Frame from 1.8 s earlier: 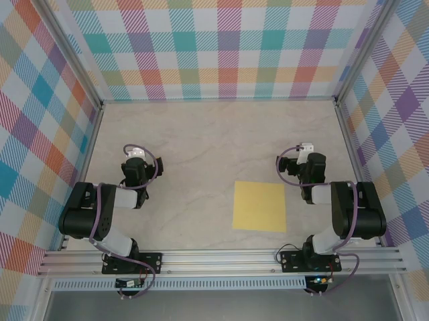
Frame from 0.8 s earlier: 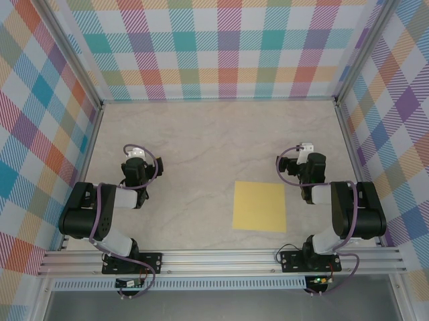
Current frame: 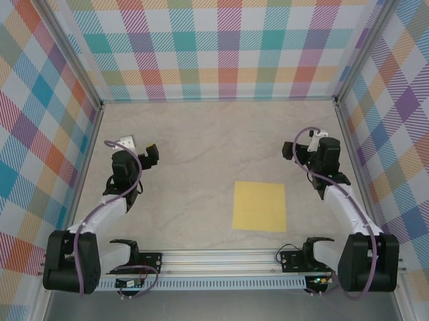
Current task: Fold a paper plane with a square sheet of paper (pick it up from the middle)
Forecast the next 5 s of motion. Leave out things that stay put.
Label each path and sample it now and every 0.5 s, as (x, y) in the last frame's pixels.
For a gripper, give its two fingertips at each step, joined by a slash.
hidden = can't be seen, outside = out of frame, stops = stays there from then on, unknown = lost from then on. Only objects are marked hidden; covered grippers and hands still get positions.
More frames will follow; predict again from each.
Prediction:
yellow square paper sheet: (259, 206) (259, 206) (259, 206) (259, 206) (259, 207) (248, 199) (229, 182) (225, 177) stops
robot's left gripper: (127, 150)/(150, 146) (119, 160)/(141, 149) (133, 176)/(154, 166) (142, 179)/(162, 169) (158, 180)/(176, 169) (162, 189)/(179, 178) (165, 193)/(182, 182) (168, 193)/(184, 182) (167, 191)/(183, 181) (163, 185)/(180, 175) (165, 189)/(181, 179)
robot's right gripper: (287, 144)/(310, 148) (272, 171)/(288, 182) (254, 184)/(269, 194) (251, 185)/(266, 194) (244, 184)/(261, 192) (230, 188)/(248, 194) (204, 164)/(220, 167) (214, 163)/(233, 165) (223, 177)/(242, 178) (216, 163)/(239, 164) (212, 173)/(235, 174)

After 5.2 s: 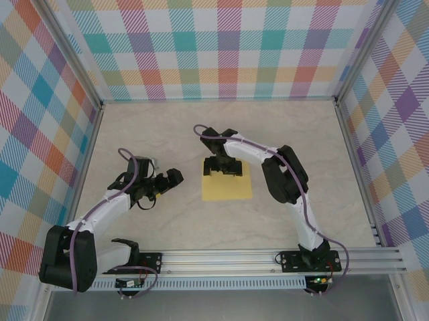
yellow square paper sheet: (227, 179) (227, 179) (227, 178) (226, 178) (226, 178) (226, 179) (226, 179) (225, 179) (221, 177) (206, 174) (207, 183)
robot's left gripper: (165, 189)/(181, 179) (165, 190)/(182, 180) (165, 190)/(182, 180) (166, 191)/(182, 180) (166, 191)/(182, 180) (166, 191)/(183, 181) (166, 191)/(183, 181) (166, 191)/(183, 181) (166, 191)/(183, 181) (175, 187)/(189, 176) (190, 192)/(201, 182)
robot's right gripper: (212, 174)/(234, 174) (214, 174)/(237, 173) (215, 173)/(237, 172) (214, 175)/(236, 174) (215, 174)/(235, 174) (214, 175)/(236, 174) (212, 174)/(234, 172) (215, 174)/(232, 173) (217, 169)/(223, 169) (205, 166)/(211, 170) (207, 175)/(218, 180)

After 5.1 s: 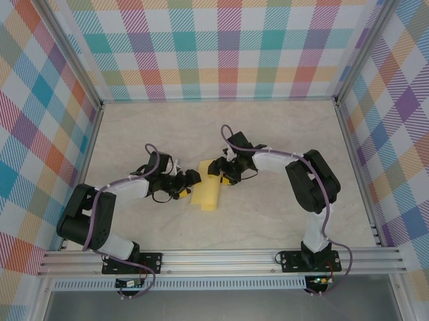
yellow square paper sheet: (207, 185) (211, 185) (214, 185) (214, 185) (214, 185) stops
robot's left gripper: (191, 191)/(202, 182) (199, 189)/(203, 185) (203, 187)/(207, 184) (206, 185)/(207, 184) (205, 184)/(205, 184) (205, 185)/(205, 185) (188, 179)/(193, 177) (182, 179)/(187, 177) (182, 180)/(187, 178) (181, 181)/(187, 178) (187, 184)/(192, 181)
robot's right gripper: (209, 175)/(220, 181) (214, 176)/(225, 182) (215, 176)/(226, 182) (216, 177)/(226, 183) (222, 184)/(232, 189) (217, 183)/(227, 188) (221, 185)/(232, 190) stops

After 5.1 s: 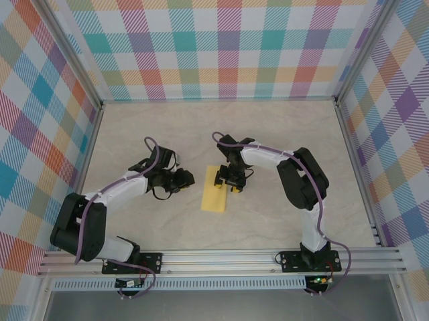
robot's left gripper: (189, 185)/(194, 183) (193, 186)/(196, 184) (200, 186)/(202, 185) (206, 187)/(206, 187) stops
robot's right gripper: (220, 187)/(233, 191) (220, 187)/(233, 191) (220, 187)/(233, 191) (220, 187)/(233, 191) (220, 187)/(233, 191) (220, 187)/(233, 191) (218, 184)/(236, 187) (222, 182)/(222, 182) (218, 184)/(218, 184) (223, 193)/(223, 193) (221, 187)/(221, 187)

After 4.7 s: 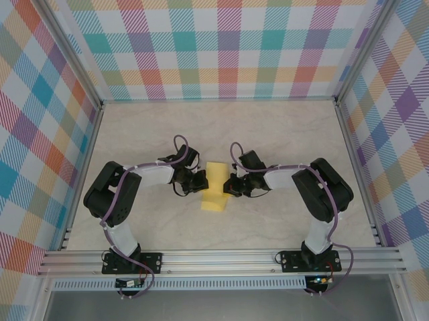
robot's right gripper: (223, 192)/(223, 192) (221, 190)/(221, 190) (223, 197)/(223, 197) (221, 198)/(221, 198) (221, 199)/(221, 199) (218, 206)/(218, 206) (219, 206)/(219, 206) (223, 206)/(223, 206) (223, 187)/(223, 187) (224, 190)/(225, 190) (224, 182)/(224, 182)

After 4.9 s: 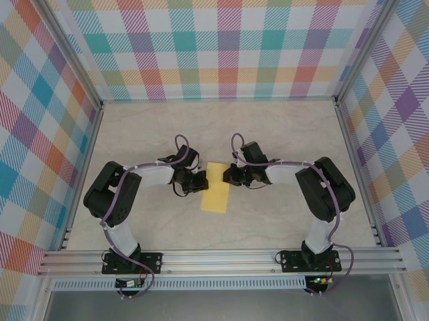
robot's right gripper: (223, 180)/(223, 180) (224, 183)/(224, 183) (225, 175)/(225, 175) (226, 174)/(226, 174) (228, 171)/(228, 171) (227, 164)/(227, 164) (228, 168)/(228, 169) (229, 162)/(230, 163) (229, 178)/(231, 178) (227, 186)/(228, 186) (228, 190)/(229, 190)

